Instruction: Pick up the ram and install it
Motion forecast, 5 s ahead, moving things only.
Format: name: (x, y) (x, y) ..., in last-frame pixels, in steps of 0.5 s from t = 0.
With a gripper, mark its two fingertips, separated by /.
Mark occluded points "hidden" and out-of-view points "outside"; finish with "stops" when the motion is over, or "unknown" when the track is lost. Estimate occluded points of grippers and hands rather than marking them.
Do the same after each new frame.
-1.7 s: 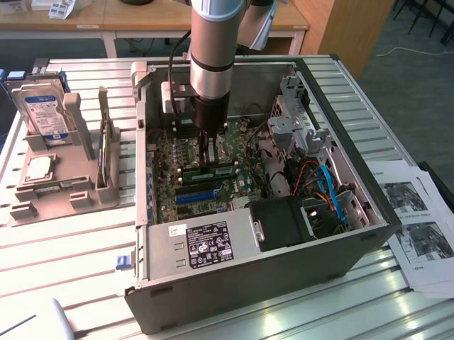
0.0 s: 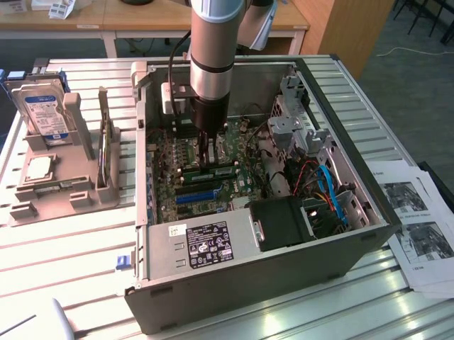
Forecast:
black robot gripper: (205, 174)/(205, 171) (205, 174)/(205, 171) (205, 174)/(205, 171) (205, 172)/(205, 170) (205, 169)/(205, 167) (205, 166)/(205, 164) (205, 162)/(205, 160) (205, 157)/(205, 155) (206, 152)/(206, 150) (206, 147)/(206, 145) (206, 143)/(206, 141)

